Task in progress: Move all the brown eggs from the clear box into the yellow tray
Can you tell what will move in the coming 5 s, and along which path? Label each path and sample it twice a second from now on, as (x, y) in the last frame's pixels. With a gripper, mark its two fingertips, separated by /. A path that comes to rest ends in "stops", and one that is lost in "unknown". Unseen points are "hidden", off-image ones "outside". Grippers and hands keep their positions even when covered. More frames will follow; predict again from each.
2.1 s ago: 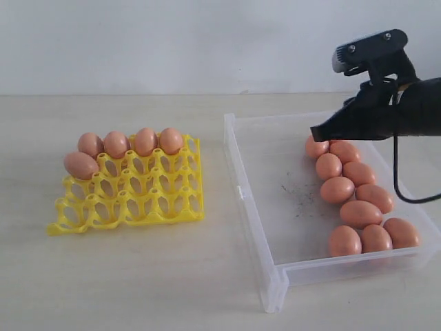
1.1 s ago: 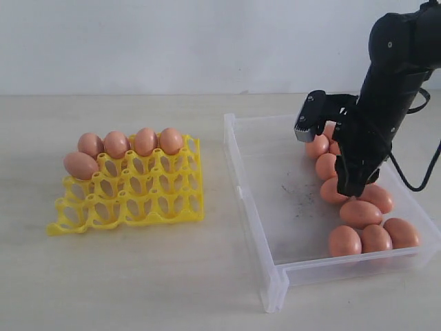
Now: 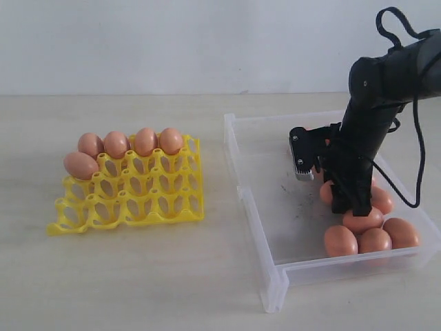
brown egg: (335, 192) (299, 166) (296, 113) (317, 89) (318, 67) (301, 41) (388, 67) (246, 24) (146, 95) (94, 132) (104, 143)
brown egg: hidden (327, 163) (321, 161) (322, 166) (326, 171) (331, 174) (331, 174) (331, 174) (331, 174) (331, 174) hidden
brown egg: hidden (300, 143) (305, 143) (313, 146) (317, 148) (317, 148) (317, 148) (317, 148) hidden (317, 148) hidden
robot's right gripper: (338, 211)/(330, 185) (290, 183)/(299, 164) (285, 127)/(304, 115) (257, 94)/(275, 80) (428, 58)/outside (272, 50)/(297, 47) (370, 70)/(405, 64) (215, 39)/(241, 16) (119, 107)/(137, 90) (74, 142)/(91, 129) (88, 151)/(107, 141)

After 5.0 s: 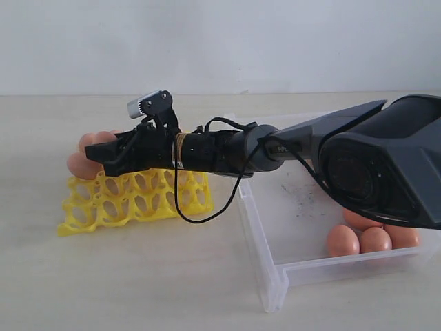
yellow egg tray: (136, 183) (139, 181) (139, 180) (139, 178) (139, 178) (139, 178) (140, 175) (138, 174) stops
brown egg: (104, 143) (109, 149) (111, 154) (116, 158) (116, 158) (116, 158) hidden hidden (115, 153) stops
brown egg: (83, 165) (85, 165) (84, 164) (85, 163) (85, 163) (85, 163) (86, 160) (86, 158) stops
brown egg: (116, 143) (117, 142) (116, 141) hidden hidden (117, 139) hidden hidden (118, 134) stops
robot's right gripper: (88, 151)/(107, 141) (92, 158)/(111, 148) (92, 158)/(115, 150) (95, 140)/(120, 133) (80, 132)/(82, 132) (94, 167)/(94, 167) (92, 155)/(92, 155) (92, 161)/(92, 161) (77, 110)/(77, 110) (265, 66)/(265, 66) (351, 156)/(352, 156)

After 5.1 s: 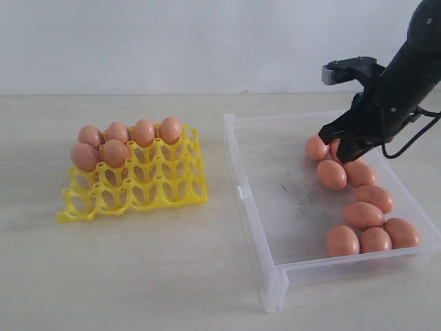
brown egg: (331, 174) (334, 176) (334, 177) (331, 172) (318, 112) (206, 88) hidden hidden hidden (140, 98) (146, 117)
brown egg: (359, 174) (361, 177) (362, 182) stops
robot's right gripper: (340, 157)/(346, 156) (316, 171)/(345, 160) (310, 186)/(338, 175) (311, 174)/(331, 167) (293, 103)/(315, 98) (185, 100)/(202, 83) (282, 69)/(306, 49) (169, 70)/(197, 58) (220, 105)/(247, 90) (115, 107)/(139, 92) (127, 121)/(145, 111)

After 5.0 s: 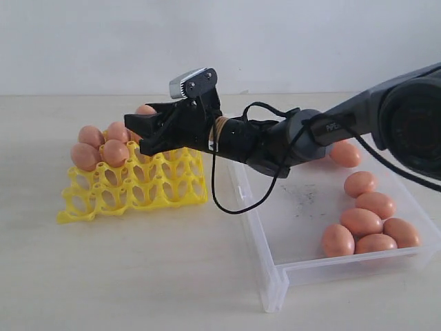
yellow egg tray: (135, 173) (135, 173) (134, 173) (133, 170) (136, 166) (136, 165) (136, 165) (136, 165) (136, 165) (138, 164) (140, 163)
brown egg: (115, 153) (115, 153) (113, 153) (112, 148) (114, 147) (114, 146) stops
brown egg: (146, 117) (143, 132) (133, 135) (136, 139) (141, 143) (143, 142) (143, 141) (143, 141) (142, 141) (144, 140) (145, 139)
brown egg: (144, 132) hidden hidden (144, 129) hidden (144, 126) (144, 126) hidden hidden hidden (143, 123)
robot's right gripper: (127, 121)/(145, 111) (125, 135)/(142, 126) (115, 139)/(133, 129) (121, 143)/(139, 133) (115, 134)/(144, 122) (159, 105)/(166, 102) (173, 132)/(173, 132) (144, 135)/(145, 135) (142, 152)/(142, 152) (143, 152)/(143, 152) (176, 122)/(176, 121)

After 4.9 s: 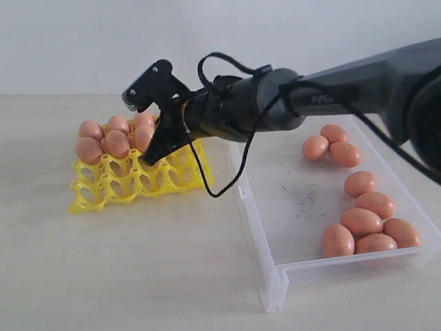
clear plastic box: (324, 203) (324, 203) (312, 205) (295, 208) stops
brown egg: (315, 147) hidden hidden (273, 153) (270, 161) (279, 173) (291, 184) (296, 201) (291, 207) (302, 202) (313, 197)
brown egg: (333, 135) hidden hidden (296, 147) (293, 147) (293, 147) (293, 147) hidden hidden hidden hidden
brown egg: (345, 154) (345, 154) (332, 158) (316, 170) (304, 169) (306, 168) (322, 167) hidden hidden hidden hidden
brown egg: (360, 184) (360, 184) (343, 185) (329, 190) (334, 191) (335, 189) stops
brown egg: (376, 205) (376, 205) (357, 210) (329, 217) (347, 224) (351, 226) stops
brown egg: (361, 223) (361, 223) (339, 225) (303, 230) (301, 219) (296, 201) (308, 216) (322, 230) (320, 236) stops
brown egg: (338, 241) (338, 241) (310, 242) (266, 253) (264, 257) stops
brown egg: (376, 248) (376, 248) (347, 252) (302, 260) stops
brown egg: (401, 235) (401, 235) (375, 243) (336, 255) (344, 261) stops
robot's right gripper: (164, 127)/(164, 127) (260, 130)/(260, 130) (264, 214)/(264, 213) (175, 135)/(175, 135) (222, 95)/(222, 95) (294, 87)/(294, 87) (292, 89)/(292, 89) (249, 142)/(249, 142) (266, 119)/(266, 119) (326, 92)/(326, 92) (243, 144)/(243, 144)

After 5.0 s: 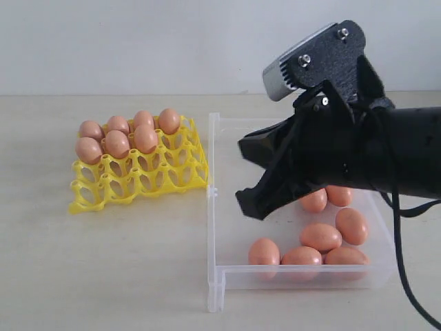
robot's right gripper: (243, 144)/(243, 144) (293, 137)/(293, 137) (330, 149)/(330, 149) (327, 149)/(327, 149) (328, 149)/(328, 149) (340, 160)/(340, 160) (334, 166)/(334, 166) (368, 177)/(368, 177) (315, 106)/(315, 106) (329, 179)/(335, 176) (292, 179)/(323, 168)

